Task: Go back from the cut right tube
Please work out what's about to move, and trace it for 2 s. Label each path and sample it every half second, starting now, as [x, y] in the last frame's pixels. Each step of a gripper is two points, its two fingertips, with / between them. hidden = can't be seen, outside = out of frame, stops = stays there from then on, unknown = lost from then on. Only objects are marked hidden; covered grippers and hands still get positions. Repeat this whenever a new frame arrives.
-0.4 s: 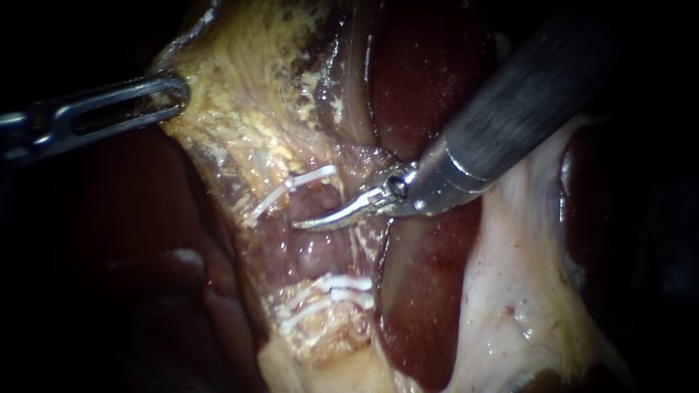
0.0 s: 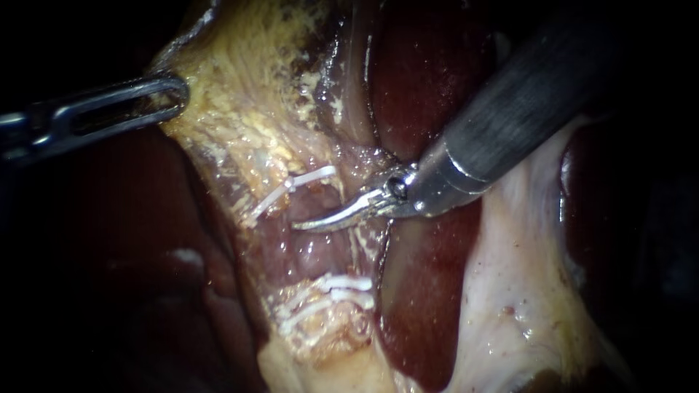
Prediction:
right gripper: [293, 225]/[293, 227] [296, 223]/[298, 241] [329, 227]/[346, 272] [372, 207]/[389, 262] [398, 194]/[415, 257]

